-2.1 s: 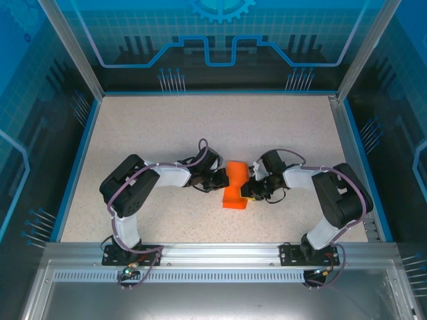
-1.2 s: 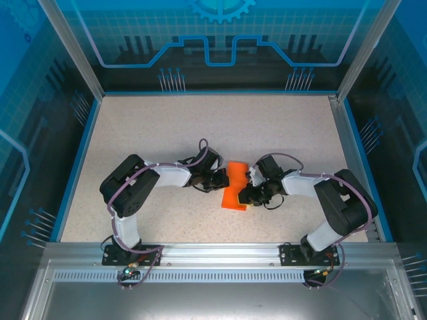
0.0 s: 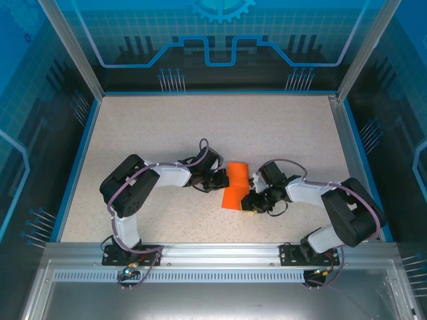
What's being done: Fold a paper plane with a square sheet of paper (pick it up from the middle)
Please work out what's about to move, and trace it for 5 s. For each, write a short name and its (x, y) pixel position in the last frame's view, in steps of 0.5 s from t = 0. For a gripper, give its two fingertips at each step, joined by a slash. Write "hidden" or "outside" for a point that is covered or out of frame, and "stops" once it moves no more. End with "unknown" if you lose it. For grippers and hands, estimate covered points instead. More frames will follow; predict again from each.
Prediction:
robot's right gripper: (241, 209)/(245, 210) (244, 193)/(247, 194) (244, 185)/(246, 186) (243, 176)/(246, 178) (243, 177)/(246, 179) (243, 170)/(245, 171) (243, 165)/(246, 166) (244, 166)/(246, 168) (245, 165)/(248, 167) (247, 161)/(251, 163) (249, 175)/(254, 177)

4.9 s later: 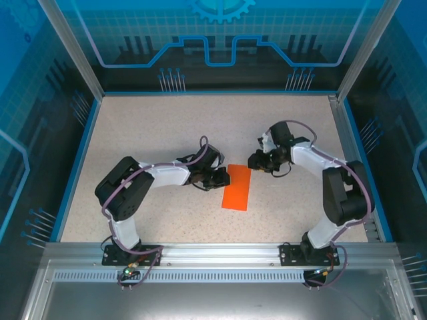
orange folded paper: (237, 187) (237, 187) (237, 187) (236, 187) (236, 187) (236, 187) (236, 187) (236, 187) (238, 185) (235, 184) (230, 182)
robot's left gripper: (228, 184)/(229, 184) (221, 188)/(228, 186) (221, 190)/(228, 187) (221, 190)/(229, 187) (221, 194)/(228, 191) (222, 197)/(229, 194) (225, 196)/(231, 193) (230, 191)/(234, 188) (234, 187)/(235, 187) (229, 185)/(229, 184) (229, 181)/(229, 181)
robot's right gripper: (249, 167)/(254, 168) (245, 190)/(249, 191) (244, 193)/(248, 194) (244, 193)/(248, 194) (244, 193)/(247, 194) (244, 193)/(247, 194) (244, 193)/(247, 194) (242, 192)/(247, 194) (245, 190)/(252, 192) (243, 188)/(255, 189) (246, 186)/(259, 185)

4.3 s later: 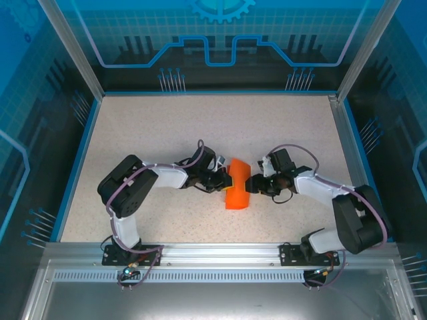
orange folded paper: (238, 184) (232, 183) (226, 182) (221, 181) (220, 183) stops
robot's left gripper: (233, 186)/(233, 186) (229, 184)/(229, 184) (223, 168)/(223, 168) (220, 179)/(220, 179) (219, 184)/(222, 183) (219, 184)/(222, 183) (219, 184)/(222, 183) (218, 184)/(222, 183) (209, 181)/(218, 178) (202, 185)/(211, 182) (201, 186)/(210, 183)
robot's right gripper: (246, 189)/(256, 191) (244, 186)/(257, 185) (251, 184)/(263, 184) (250, 186)/(269, 186) (223, 205)/(237, 193) (211, 210)/(225, 194) (211, 202)/(220, 193) (216, 197)/(217, 196) (219, 193)/(219, 193) (222, 190)/(222, 190) (223, 191)/(224, 191)

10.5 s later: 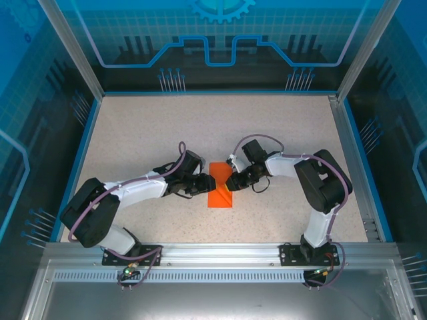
robot's left gripper: (208, 189)/(214, 187) (210, 188)/(215, 186) (217, 185)/(219, 184) (219, 185)/(221, 184) (219, 189)/(221, 189) stops
robot's right gripper: (226, 189)/(228, 188) (226, 189)/(228, 189) (226, 189)/(228, 189) (226, 189)/(228, 189) (226, 189)/(228, 189) (228, 183)/(232, 182) (221, 196)/(223, 195) (221, 198)/(223, 198) (225, 201)/(227, 201) (230, 203)/(232, 202) (225, 200)/(228, 200)

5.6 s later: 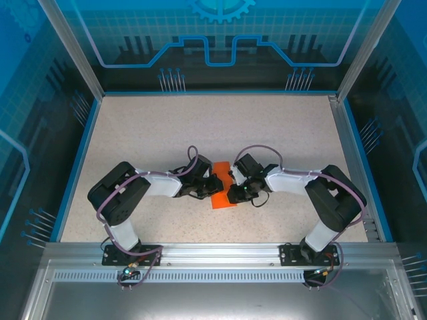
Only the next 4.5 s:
orange folded paper: (222, 185) (222, 185) (222, 185) (222, 185) (222, 185) (223, 185) (223, 185) (222, 185) (219, 184) (212, 181)
robot's left gripper: (221, 190)/(222, 189) (221, 190)/(222, 189) (221, 190)/(222, 189) (221, 190)/(222, 189) (221, 190)/(222, 189) (221, 190)/(222, 189) (221, 189)/(225, 187) (224, 185)/(228, 183) (220, 189)/(225, 187) (210, 184)/(214, 182)

